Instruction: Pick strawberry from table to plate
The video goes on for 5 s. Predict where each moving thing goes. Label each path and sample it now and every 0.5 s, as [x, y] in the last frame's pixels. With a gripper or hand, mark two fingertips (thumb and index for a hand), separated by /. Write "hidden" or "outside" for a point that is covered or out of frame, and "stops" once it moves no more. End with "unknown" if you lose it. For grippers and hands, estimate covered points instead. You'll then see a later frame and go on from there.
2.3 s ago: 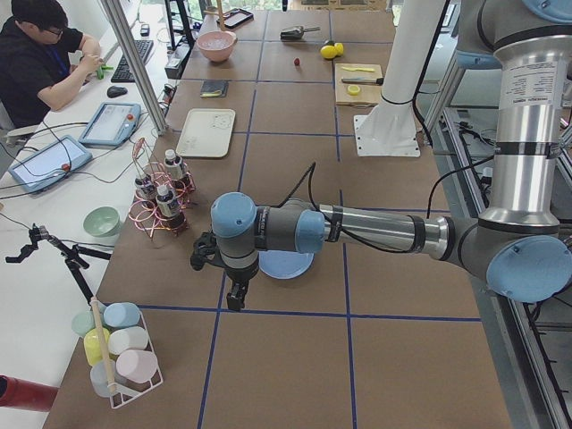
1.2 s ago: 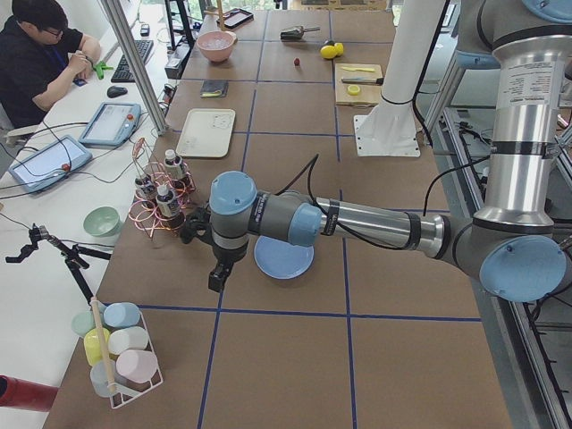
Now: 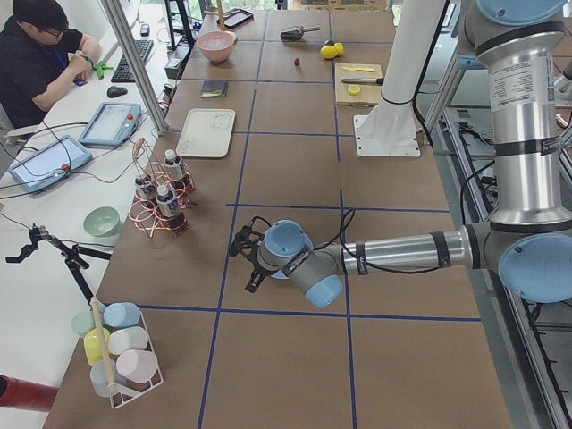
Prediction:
blue plate: [284, 255] [284, 254] [284, 253] [284, 251] [286, 245] [287, 238] [288, 197] [290, 148] [292, 126] [295, 128] [296, 130]
hand on the left: [80, 55]/[90, 61] [78, 55]/[88, 62] [76, 55]/[85, 63] [71, 58]/[80, 67] [45, 89]/[52, 96] [19, 120]/[25, 125] [14, 127]/[19, 131] stops
hand on the right: [80, 72]/[83, 79] [79, 70]/[82, 77] [78, 69]/[81, 76] [76, 68]/[79, 75] [64, 69]/[71, 75] [53, 70]/[62, 74] outside outside outside outside outside
robot's left gripper: [251, 284]/[265, 260] [265, 285]/[271, 268] [269, 285]/[275, 269] [274, 285]/[280, 269] [277, 284]/[282, 270] [278, 266]/[278, 265] [266, 214]/[267, 213] [274, 158]/[275, 157] [292, 143]/[292, 142] [292, 146]/[292, 145] [291, 147]/[291, 146]

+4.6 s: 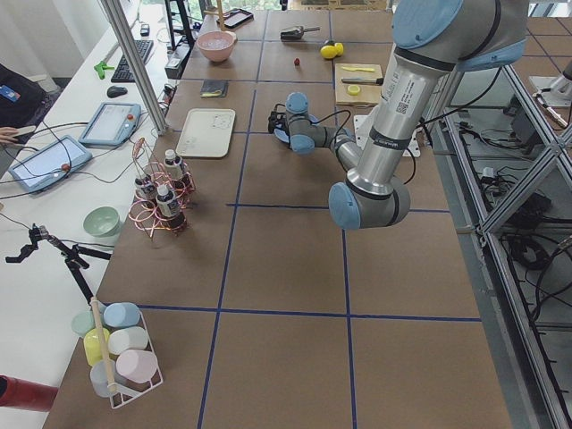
robot's left gripper: [292, 146]/[292, 145] [291, 148]/[291, 147] [289, 152]/[291, 142] [254, 170]/[264, 153] [204, 218]/[219, 200] [204, 300]/[221, 272] [234, 321]/[247, 289] [234, 316]/[248, 285] stops
robot's right gripper: [283, 16]/[282, 11] [283, 16]/[282, 11] [283, 16]/[281, 11] [280, 13]/[277, 7] [280, 16]/[275, 11] [279, 22]/[275, 17] [280, 36]/[278, 30] [289, 58]/[287, 50] [295, 68]/[293, 60] [295, 70]/[293, 62] [296, 71]/[294, 64]

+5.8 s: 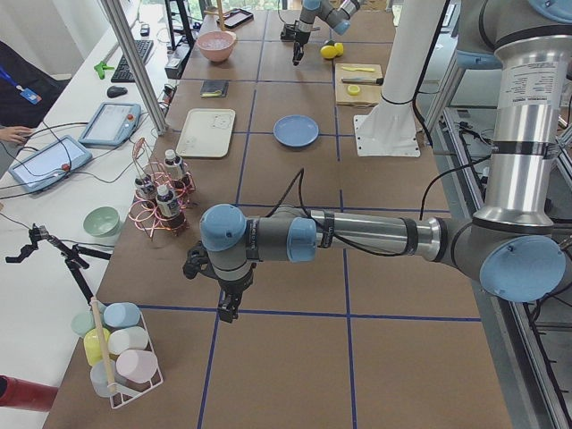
red strawberry: [296, 63] [291, 73] [290, 89] [292, 110] [293, 130] stops
hand on the left: [22, 127]/[31, 132] [25, 130]/[34, 133] [26, 134]/[33, 137] [24, 139]/[29, 143] [22, 145]/[26, 150] [17, 152]/[21, 157] [12, 159]/[16, 165] [9, 161]/[14, 167] [9, 161]/[13, 168] outside outside
robot's right gripper: [294, 70]/[293, 67] [290, 75]/[289, 72] [289, 97]/[289, 94] [289, 125]/[290, 121] [291, 135]/[292, 130] [293, 136]/[294, 132] [292, 136]/[293, 131] [291, 136]/[293, 124] [274, 100]/[277, 88] [260, 53]/[258, 42] [269, 25]/[266, 14]

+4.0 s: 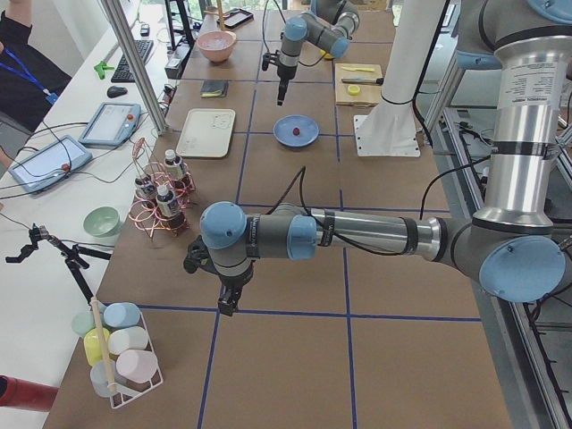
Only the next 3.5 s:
robot's left gripper: [235, 309]/[249, 278] [241, 315]/[254, 284] stops
robot's right gripper: [273, 97]/[275, 85] [260, 50]/[257, 40] [269, 24]/[266, 13] [280, 14]/[279, 5] [286, 15]/[286, 7] stops

